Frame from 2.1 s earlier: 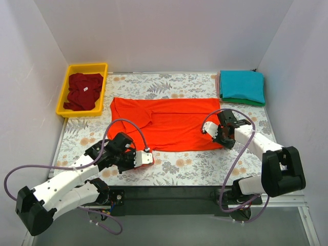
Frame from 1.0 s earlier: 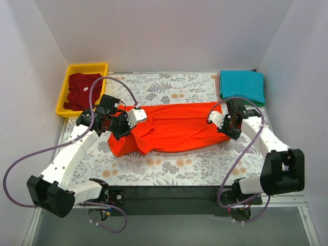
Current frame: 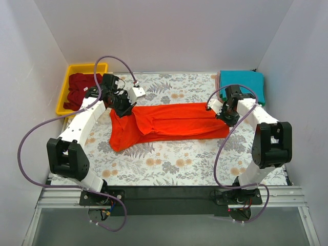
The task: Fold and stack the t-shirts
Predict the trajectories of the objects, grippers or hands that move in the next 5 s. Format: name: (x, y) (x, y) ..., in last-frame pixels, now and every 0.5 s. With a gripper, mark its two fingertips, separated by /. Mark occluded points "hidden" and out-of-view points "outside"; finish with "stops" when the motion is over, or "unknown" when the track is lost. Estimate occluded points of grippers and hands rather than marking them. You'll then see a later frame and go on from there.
robot's left gripper: (130, 113)/(131, 114) (127, 113)/(128, 114) (126, 112)/(127, 113) (126, 111)/(127, 112) (127, 111)/(127, 112) (128, 106)/(129, 107) (131, 105)/(132, 106) (135, 106)/(135, 108) (112, 117)/(118, 119) (114, 130)/(120, 131) (116, 132)/(120, 132)
robot's right gripper: (230, 126)/(230, 126) (227, 123)/(227, 123) (226, 122)/(226, 122) (225, 122)/(225, 122) (224, 124)/(226, 120) (214, 112)/(219, 106) (192, 113)/(194, 109) (177, 118)/(179, 115) (159, 123)/(162, 119) (145, 127)/(150, 121) (144, 126)/(147, 121)

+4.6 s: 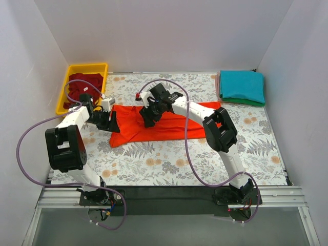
orange t-shirt: (166, 123) (166, 123) (167, 122) (167, 122) (167, 122) (167, 122) (167, 122) (167, 122) (167, 122) (168, 127) (168, 130)
robot's left gripper: (114, 131)/(120, 132) (116, 132)/(120, 132) (117, 128)/(118, 128) (115, 126)/(116, 126) (110, 127)/(115, 128) (110, 134)/(116, 134) (111, 136)/(117, 136) (112, 136)/(118, 136) (115, 137)/(116, 137) (113, 147)/(113, 147) (112, 133)/(117, 135)
robot's right gripper: (145, 127)/(149, 121) (144, 125)/(147, 121) (146, 122)/(146, 122) (149, 119)/(149, 119) (165, 116)/(170, 111) (217, 123)/(223, 121) (223, 129)/(229, 129) (224, 131)/(229, 131) (227, 131)/(227, 131) (229, 139)/(229, 139) (223, 125)/(231, 122)

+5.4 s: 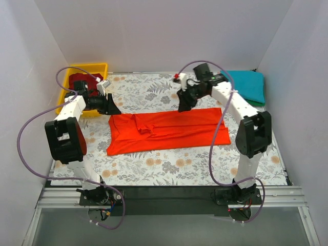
robot's left gripper: (118, 112)/(121, 113) (115, 113)/(119, 113) (114, 113)/(118, 113) (114, 113)/(118, 113) (121, 113)/(125, 113) (132, 112)/(137, 114) (136, 114)/(138, 114) (135, 112)/(137, 113) (134, 112)/(139, 115) (135, 111)/(136, 112) (133, 108)/(137, 111)
robot's right gripper: (179, 111)/(181, 108) (139, 134)/(140, 123) (140, 129)/(141, 126) (149, 120)/(149, 120) (157, 119)/(159, 117) (151, 119)/(152, 119) (151, 128)/(151, 127) stops

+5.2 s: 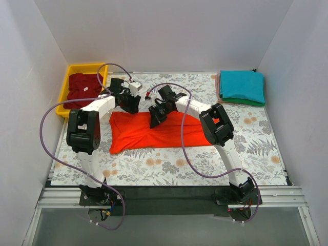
orange t-shirt: (168, 130) (168, 130) (168, 130) (168, 130) (168, 130) (170, 130) (172, 132) (174, 134) (168, 133) (162, 132) (163, 129)
robot's left gripper: (133, 108)/(138, 112) (135, 110)/(138, 112) (136, 113)/(137, 113) (135, 108)/(136, 109) (136, 116)/(137, 116) (140, 129)/(142, 132) (138, 128)/(142, 130) (134, 137)/(135, 137) (139, 92)/(142, 93) (143, 117)/(145, 118) (148, 118)/(150, 118)
robot's right gripper: (151, 128)/(151, 128) (151, 128)/(151, 127) (151, 128)/(151, 127) (151, 128)/(151, 127) (152, 127)/(152, 127) (158, 124)/(159, 124) (185, 118)/(186, 117) (201, 134)/(201, 134) (174, 157)/(174, 157) (179, 135)/(179, 134) (173, 114)/(174, 114)

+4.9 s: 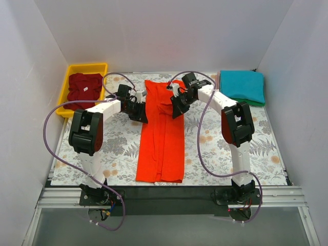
orange t-shirt: (162, 132) (165, 123) (165, 117) (164, 115) (164, 115) (164, 115) (164, 115) (164, 115) (164, 115) (164, 116) (163, 112)
robot's left gripper: (146, 122)/(148, 122) (150, 117)/(152, 117) (147, 101)/(152, 102) (133, 86)/(145, 97) (140, 141)/(144, 153) (144, 149)/(146, 162) (146, 153)/(146, 164) (145, 154)/(146, 164) (147, 157)/(147, 158) (145, 161)/(145, 162) (145, 132)/(145, 133)
robot's right gripper: (173, 118)/(173, 118) (174, 111)/(174, 111) (176, 98)/(183, 94) (186, 81)/(197, 64) (183, 156)/(182, 149) (185, 162)/(185, 156) (184, 162)/(184, 151) (180, 163)/(180, 154) (177, 158)/(177, 158) (180, 161)/(180, 161) (179, 137)/(179, 137)

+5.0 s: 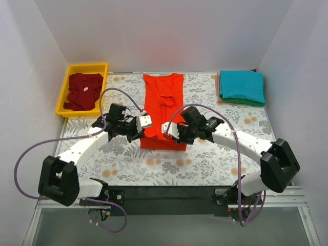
orange t-shirt: (163, 112) (163, 108) (163, 105) (163, 105) (163, 105) (163, 105) (163, 102) (163, 124) (162, 133) (161, 134) (162, 149)
robot's left gripper: (145, 136)/(145, 137) (147, 115)/(147, 116) (148, 103)/(149, 107) (142, 106)/(146, 113) (145, 126)/(147, 133) (147, 131)/(148, 133) (147, 121)/(148, 122) (146, 147)/(146, 148) (144, 130)/(145, 131) (146, 125)/(146, 127) (144, 149)/(144, 150)
robot's right gripper: (179, 141)/(179, 141) (176, 117)/(176, 117) (175, 108)/(175, 103) (180, 112)/(181, 103) (180, 137)/(180, 130) (180, 133)/(180, 133) (181, 120)/(181, 120) (184, 151)/(184, 151) (178, 133)/(178, 133) (177, 131)/(177, 131) (180, 159)/(180, 159)

